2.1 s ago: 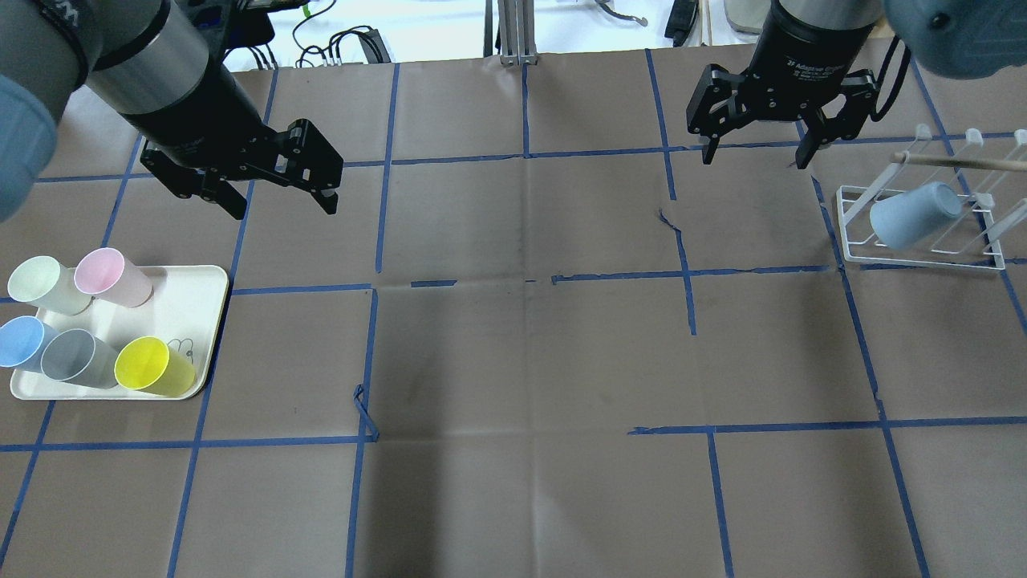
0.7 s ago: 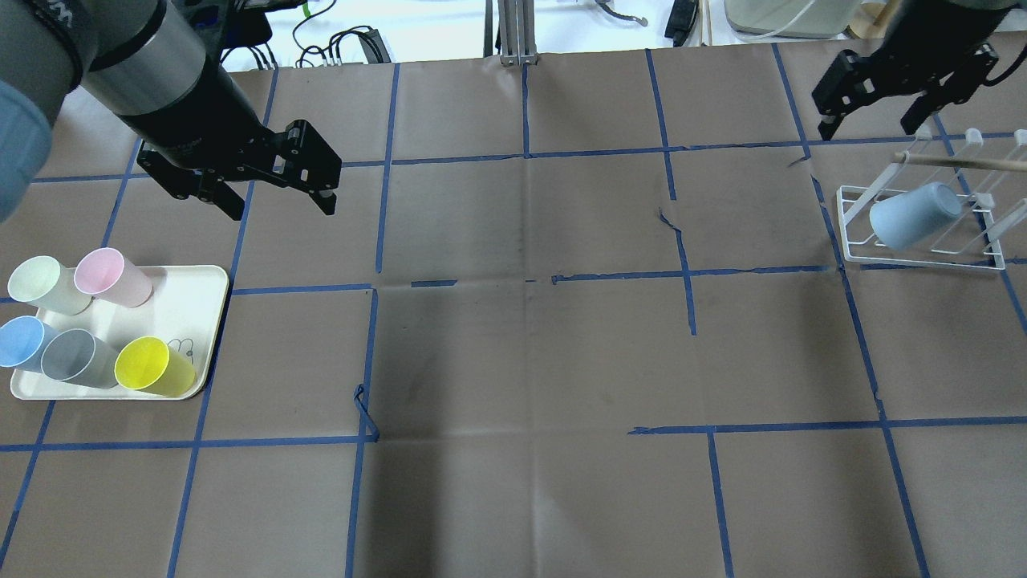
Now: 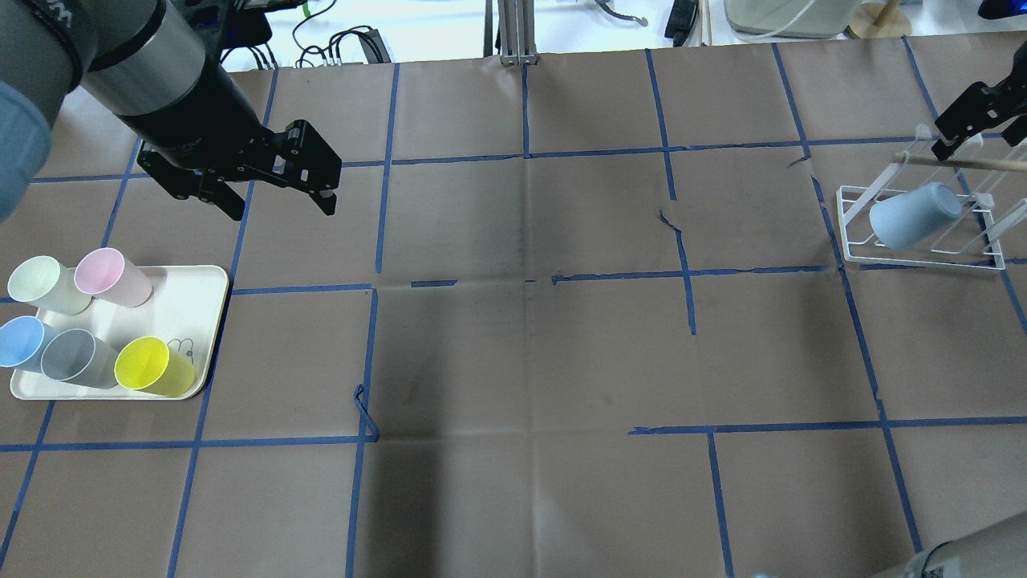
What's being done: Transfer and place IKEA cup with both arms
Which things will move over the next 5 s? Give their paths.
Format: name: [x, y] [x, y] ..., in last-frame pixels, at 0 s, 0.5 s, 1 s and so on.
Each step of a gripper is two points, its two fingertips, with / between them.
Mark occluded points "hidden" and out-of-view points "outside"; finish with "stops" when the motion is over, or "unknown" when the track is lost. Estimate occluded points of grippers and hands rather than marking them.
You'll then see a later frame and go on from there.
light blue cup: [915, 215] [915, 215] [914, 216] [914, 218] [917, 218] [919, 218] [926, 214] [955, 188] [953, 166] [903, 151] [745, 154]
robot's left gripper: [246, 213]/[329, 207] [246, 213]/[329, 207] [246, 213]/[329, 207] [245, 213]/[328, 207] [246, 213]/[329, 208] [246, 213]/[329, 208] [245, 213]/[328, 208] [231, 217]/[316, 214] [227, 219]/[312, 216] [224, 228]/[308, 222] [225, 247]/[298, 229]
robot's right gripper: [939, 153]/[1004, 140] [913, 191]/[972, 180] [897, 209]/[954, 197] [894, 214]/[949, 202] [900, 216]/[956, 205] [900, 216]/[954, 205] [909, 212]/[951, 203] [933, 187]/[979, 178] [976, 148]/[1025, 138] [886, 140]/[925, 145] [729, 133]/[745, 167]

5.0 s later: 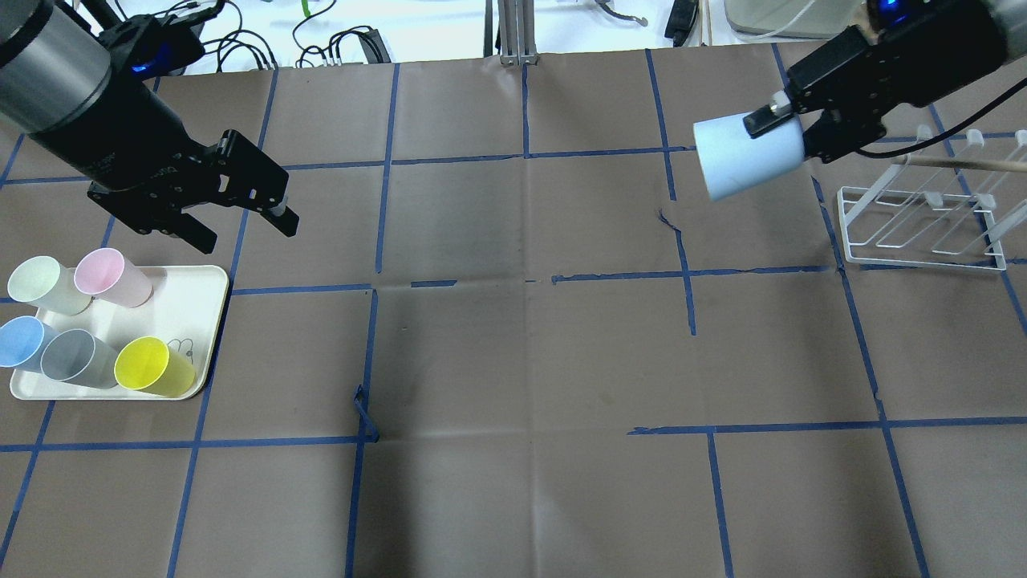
light blue cup: [749, 154] [645, 161] [542, 168] [464, 173] [464, 173] [464, 173] [463, 173] [463, 171] [462, 170] [457, 168] [426, 169]
robot's left gripper: [222, 246]/[296, 229] [295, 262]/[352, 231] [340, 245]/[375, 207] [359, 216]/[377, 172] [370, 180]/[377, 126] [398, 168]/[404, 110] [420, 168]/[427, 113] [434, 156]/[438, 135] [436, 146]/[436, 144] [433, 143]/[434, 141] [406, 149]/[407, 148]
robot's right gripper: [736, 133]/[753, 165] [575, 142]/[584, 184] [477, 152]/[490, 196] [467, 155]/[480, 200] [467, 156]/[480, 200] [467, 156]/[480, 200] [467, 156]/[480, 200] [467, 156]/[480, 200] [470, 144]/[486, 201] [484, 135]/[501, 198] [581, 156]/[607, 201]

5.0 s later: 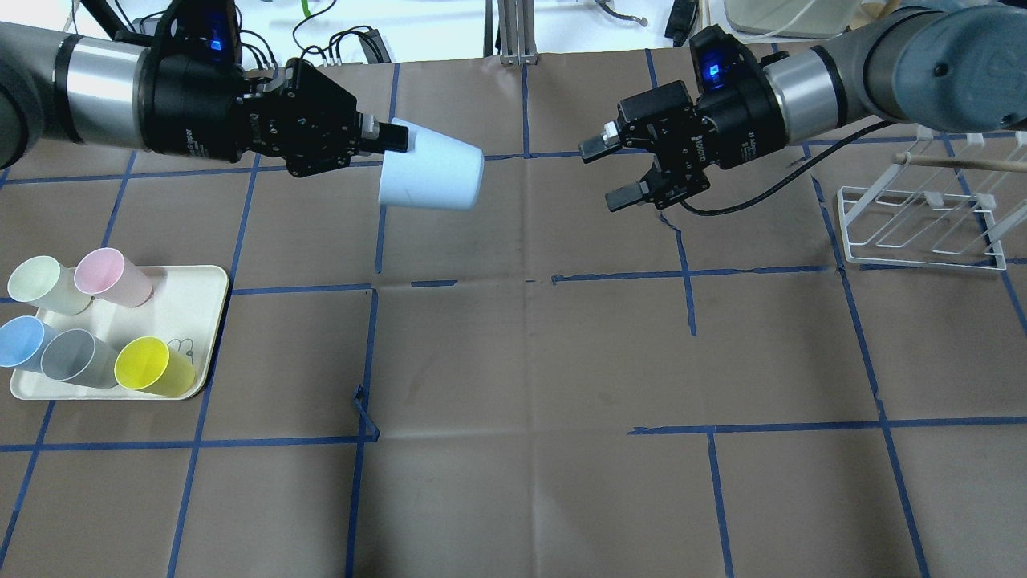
light blue cup: [430, 167] [336, 212] [242, 257] [202, 269] [166, 278] [166, 287] [171, 296] stops
robot's left gripper: [408, 146]/[408, 144] [336, 225]/[337, 224] [255, 240]/[257, 240] [197, 250]/[199, 250] [177, 263]/[179, 263] [179, 279]/[181, 279] [183, 283]/[185, 283] [173, 285]/[200, 286] [149, 272]/[207, 274] [157, 239]/[221, 241] [221, 206]/[301, 204]
robot's right gripper: [578, 155]/[604, 201] [638, 145]/[688, 177] [691, 144]/[766, 148] [722, 146]/[805, 141] [712, 152]/[795, 146] [694, 165]/[776, 155] [698, 174]/[781, 166] [704, 166]/[787, 159] stops

